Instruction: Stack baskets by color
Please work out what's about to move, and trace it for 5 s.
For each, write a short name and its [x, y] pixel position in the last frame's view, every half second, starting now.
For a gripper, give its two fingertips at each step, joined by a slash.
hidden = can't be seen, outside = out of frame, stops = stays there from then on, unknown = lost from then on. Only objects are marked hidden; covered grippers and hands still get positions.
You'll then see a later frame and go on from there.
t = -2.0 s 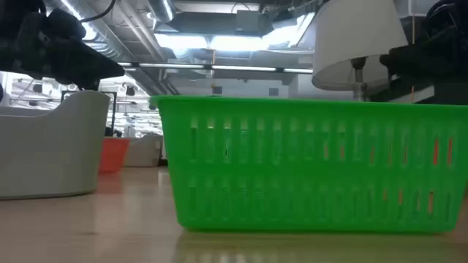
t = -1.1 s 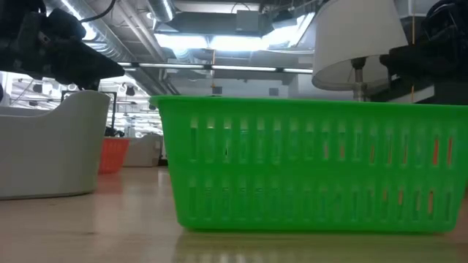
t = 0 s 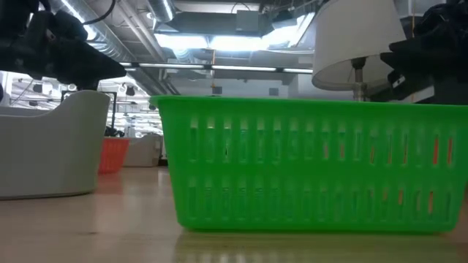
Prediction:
robot's left gripper: [126, 71]/[124, 69] [121, 74]/[118, 72] [122, 75]/[120, 74] [125, 76]/[123, 74] [127, 76]/[126, 75] [127, 79]/[126, 76] [128, 94]/[127, 92] [127, 101]/[126, 100] [134, 81]/[133, 79] [138, 60]/[137, 58] [119, 109]/[120, 108]
robot's right gripper: [390, 49]/[382, 56] [387, 54]/[379, 61] [387, 54]/[379, 61] [387, 58]/[380, 66] [385, 68]/[378, 75] [383, 45]/[375, 48] [384, 59]/[376, 63] [383, 58]/[376, 64] [388, 3]/[379, 11] [385, 17]/[377, 24] [383, 28]/[375, 34]

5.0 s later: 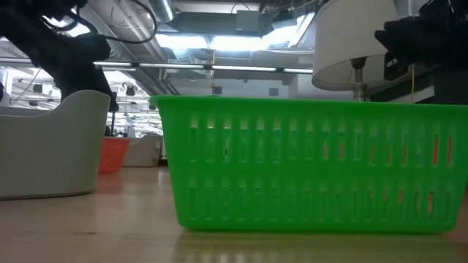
robot's left gripper: [119, 109]/[120, 108] [131, 88]/[131, 87] [79, 104]/[81, 104] [77, 133]/[81, 134] [64, 157]/[69, 160] [140, 98]/[140, 98] [218, 57]/[218, 57] [203, 119]/[203, 119] [199, 128]/[199, 128] [207, 128]/[207, 128] [203, 129]/[203, 129]
robot's right gripper: [383, 28]/[375, 34] [376, 38]/[370, 44] [372, 42]/[367, 48] [372, 43]/[367, 50] [372, 44]/[367, 50] [372, 44]/[367, 50] [372, 41]/[367, 47] [372, 43]/[367, 49] stops

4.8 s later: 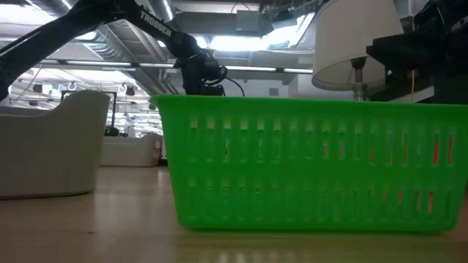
robot's left gripper: [204, 129]/[204, 129] [198, 130]/[198, 130] [201, 130]/[201, 130] [203, 129]/[202, 130] [202, 128]/[202, 128] [201, 121]/[201, 122] [195, 116]/[195, 119] [192, 129]/[192, 131] [199, 131]/[199, 133] stops
robot's right gripper: [372, 44]/[367, 50] [372, 46]/[367, 52] [372, 46]/[367, 52] [372, 47]/[366, 52] [372, 47]/[367, 52] [372, 47]/[367, 53] [372, 47]/[367, 53] [372, 58]/[367, 63] [373, 62]/[367, 67] stops

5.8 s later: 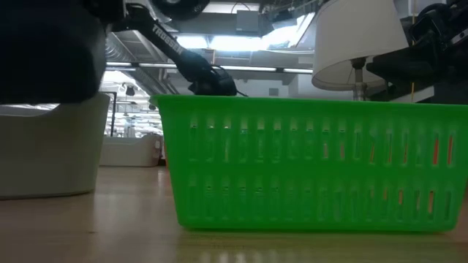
light gray plastic basket: [38, 148] [38, 148] [38, 148] [38, 148] [38, 148] [38, 148] [38, 148] [38, 148] [38, 148] [38, 148] [51, 107]
robot's left gripper: [199, 142]/[199, 144] [203, 122]/[203, 124] [188, 145]/[188, 145] [184, 153]/[184, 154] [186, 152]/[186, 153] [166, 118]/[166, 118] [114, 102]/[113, 102] [49, 98]/[47, 97] [51, 100]/[49, 98] [43, 120]/[40, 120] [47, 139]/[47, 139]

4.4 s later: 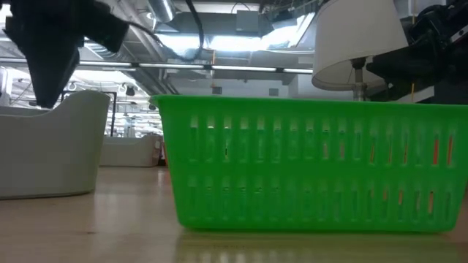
light gray plastic basket: [38, 148] [47, 121] [86, 74] [137, 70] [123, 101] [121, 121] [121, 133] [121, 135] [122, 139] [122, 144] [122, 144]
robot's left gripper: [51, 109]/[49, 107] [34, 153]/[33, 153] [143, 54]/[143, 54] [156, 72]/[156, 72] [143, 105]/[143, 105] [141, 122]/[141, 122] [139, 134]/[139, 134] [140, 133]/[140, 133] [138, 131]/[136, 131] [135, 111]/[133, 113] [148, 86]/[150, 87]

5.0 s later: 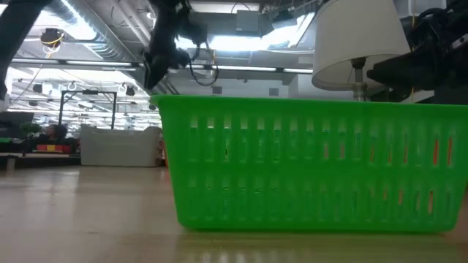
light gray plastic basket: hidden hidden hidden hidden hidden hidden [192, 150] [172, 149] [152, 148] [148, 148] [148, 148]
robot's left gripper: [148, 86]/[150, 87] [154, 31]/[156, 29] outside [120, 36]/[118, 36] [125, 74]/[123, 73] [132, 68]/[130, 66] [129, 58]/[127, 56] [133, 77]/[135, 74] [150, 111]/[154, 110] [148, 132]/[152, 132] [145, 150]/[145, 150]
robot's right gripper: [373, 69]/[368, 74] [373, 67]/[368, 73] outside outside [317, 41]/[314, 48] [274, 133]/[276, 133] [193, 85]/[194, 91] [304, 38]/[305, 41] [362, 15]/[363, 18] [397, 62]/[397, 64] [396, 72]/[397, 73]

